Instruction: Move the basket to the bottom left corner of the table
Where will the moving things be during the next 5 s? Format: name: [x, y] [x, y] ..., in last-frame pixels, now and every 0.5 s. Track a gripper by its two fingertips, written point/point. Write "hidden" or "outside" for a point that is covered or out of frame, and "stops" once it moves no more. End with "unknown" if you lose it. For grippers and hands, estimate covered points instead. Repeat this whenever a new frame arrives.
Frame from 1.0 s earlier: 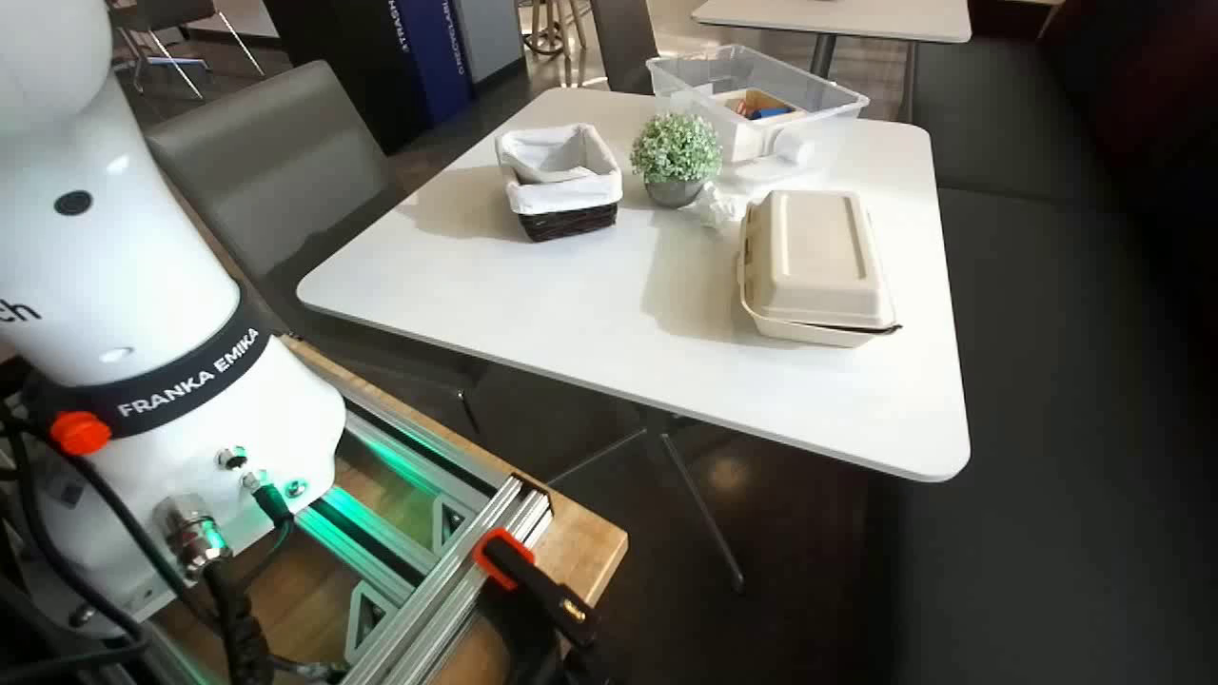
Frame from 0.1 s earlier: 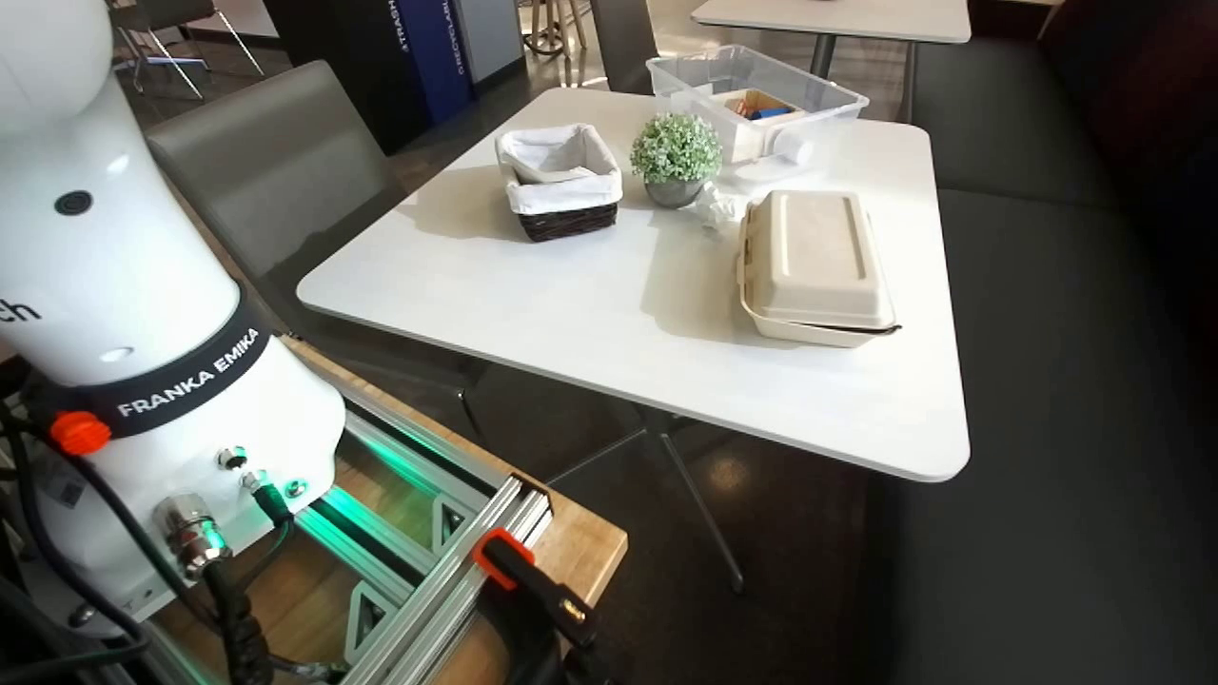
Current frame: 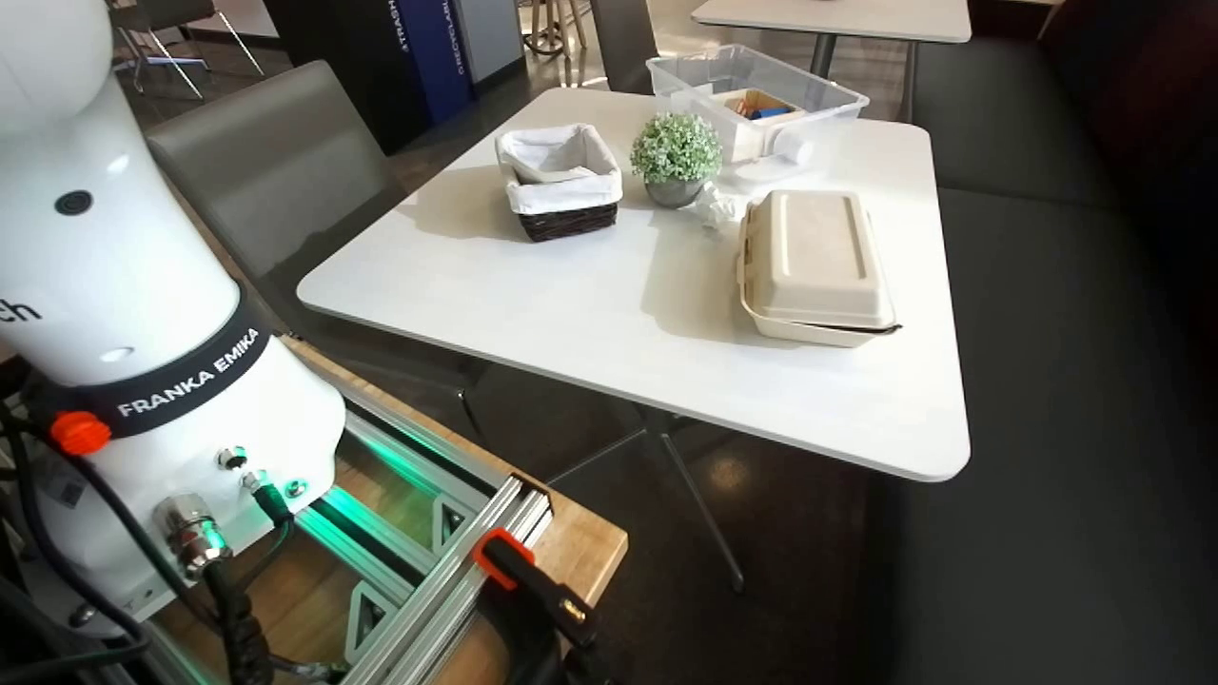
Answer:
dark wicker basket with white liner: [560, 183] [560, 183] [560, 183] [560, 183] [560, 183] [560, 183] [560, 183] [556, 184] [540, 185] [517, 166] [511, 149]
gripper: outside [477, 1]/outside [549, 31]/[479, 39] [617, 47]/[555, 65] [640, 101]/[580, 115] [630, 124]/[570, 132] [619, 134]/[561, 143] [605, 149]/[567, 157] [579, 159]/[570, 161] [560, 156]/[551, 156] [573, 135]/[564, 135]

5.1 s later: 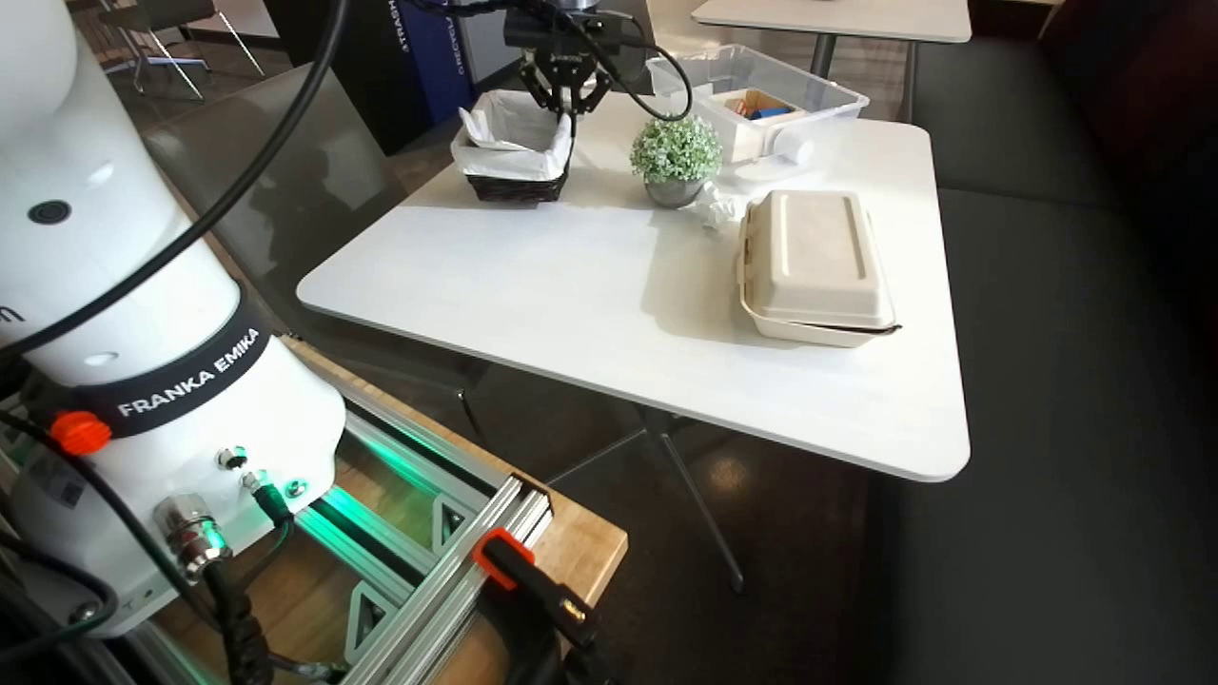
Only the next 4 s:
dark wicker basket with white liner: [512, 147] [515, 147] [506, 126] [523, 106] [538, 97] [548, 93] stops
gripper: [573, 135]/[564, 135] [575, 136]/[566, 135] [560, 113]/[552, 113] [574, 96]/[567, 96] [587, 86]/[580, 86] [600, 82]/[589, 82] [612, 56]/[576, 57] outside [721, 0]/[659, 10]

